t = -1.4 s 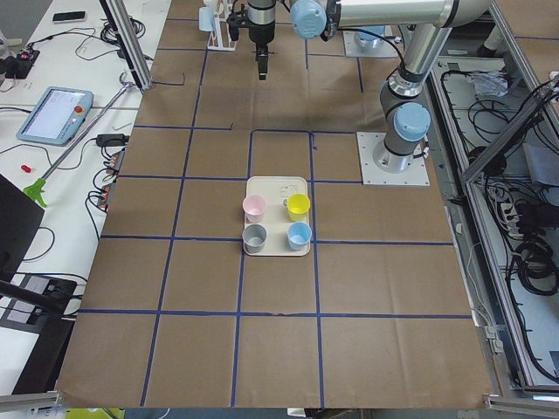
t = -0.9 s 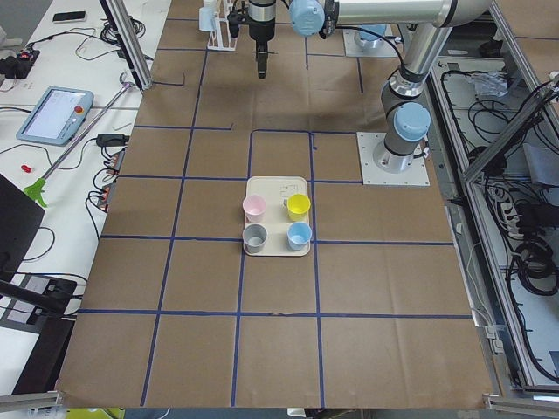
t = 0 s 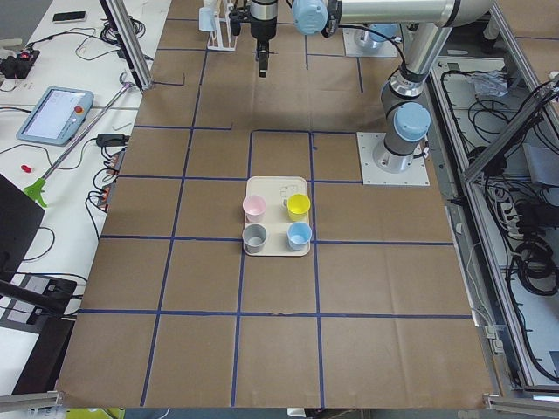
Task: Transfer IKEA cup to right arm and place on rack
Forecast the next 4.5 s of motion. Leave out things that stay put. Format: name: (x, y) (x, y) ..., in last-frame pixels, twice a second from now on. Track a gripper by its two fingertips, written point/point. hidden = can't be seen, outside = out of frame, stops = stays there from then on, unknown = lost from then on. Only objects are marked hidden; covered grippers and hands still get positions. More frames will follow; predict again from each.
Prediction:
robot's right gripper: outside outside outside (273, 4)/outside (283, 1)/outside outside outside outside stops

